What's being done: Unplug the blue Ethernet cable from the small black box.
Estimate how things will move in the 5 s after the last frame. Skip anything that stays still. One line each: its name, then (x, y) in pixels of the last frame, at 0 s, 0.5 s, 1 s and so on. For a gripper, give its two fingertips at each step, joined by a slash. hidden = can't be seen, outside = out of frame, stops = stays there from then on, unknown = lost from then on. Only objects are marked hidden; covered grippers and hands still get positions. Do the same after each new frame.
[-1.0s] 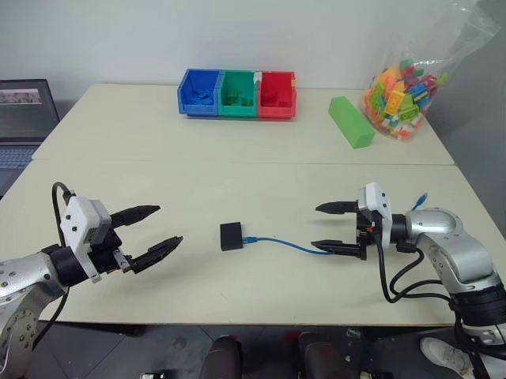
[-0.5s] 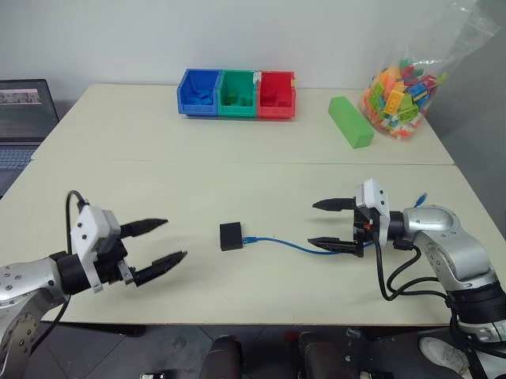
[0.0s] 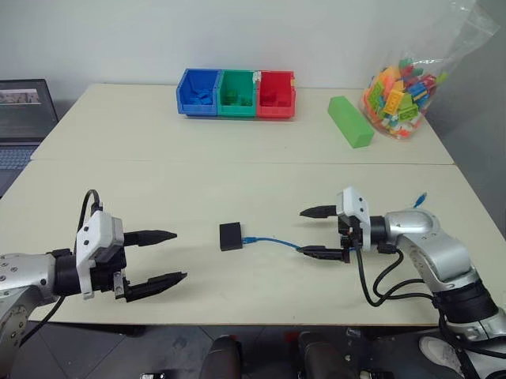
small black box: (231, 236) (231, 236) (231, 236) (240, 223) (240, 201) (236, 199) (235, 199) (239, 207) (242, 209) stops
blue Ethernet cable: (343, 252) (343, 252) (343, 252) (348, 254) (346, 235) (345, 232) (343, 233) (346, 239) (348, 241) stops
left gripper: (177, 235)/(187, 274) (175, 246)/(181, 285) (173, 243)/(181, 282) (178, 218)/(191, 249) (221, 197)/(229, 213) (244, 207)/(244, 205) (242, 207)/(243, 205) (245, 214)/(245, 212) (248, 216)/(248, 214) stops
right gripper: (299, 214)/(296, 249) (254, 219)/(250, 253) (251, 231)/(248, 249) (258, 227)/(258, 232) (262, 201)/(264, 208) (259, 200)/(262, 207) (258, 200)/(260, 207) (264, 199)/(265, 217) (260, 208)/(258, 224) (259, 211)/(257, 224) (260, 214)/(258, 222)

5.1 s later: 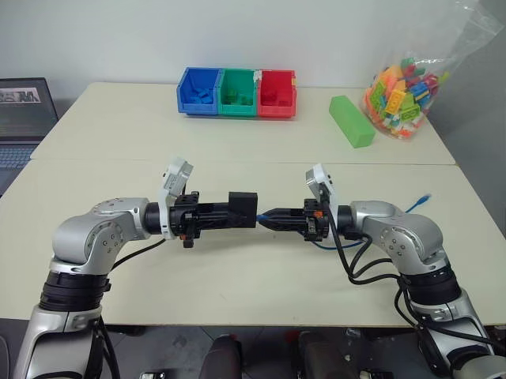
small black box: (243, 210) (240, 215) (234, 220) (220, 226) (206, 232) (204, 238) (206, 235) (207, 227) (195, 195) (179, 181) (165, 186)
blue Ethernet cable: (348, 246) (349, 251) (350, 256) (348, 258) (345, 259) (345, 257) (350, 253) (369, 233) (379, 221) stops
left gripper: (248, 216)/(248, 215) (246, 221)/(246, 220) (241, 227)/(241, 226) (227, 233)/(226, 233) (212, 238)/(211, 239) (210, 243)/(208, 245) (213, 240)/(211, 241) (213, 231)/(212, 233) (201, 199)/(202, 200) (176, 185)/(186, 188) (150, 192)/(171, 197)
right gripper: (260, 215)/(259, 222) (266, 219)/(265, 225) (272, 225)/(271, 230) (273, 231)/(272, 242) (273, 238)/(273, 254) (268, 242)/(267, 258) (276, 230)/(275, 240) (304, 196)/(303, 199) (318, 163)/(309, 173) (304, 163)/(292, 180) (287, 178)/(277, 196)

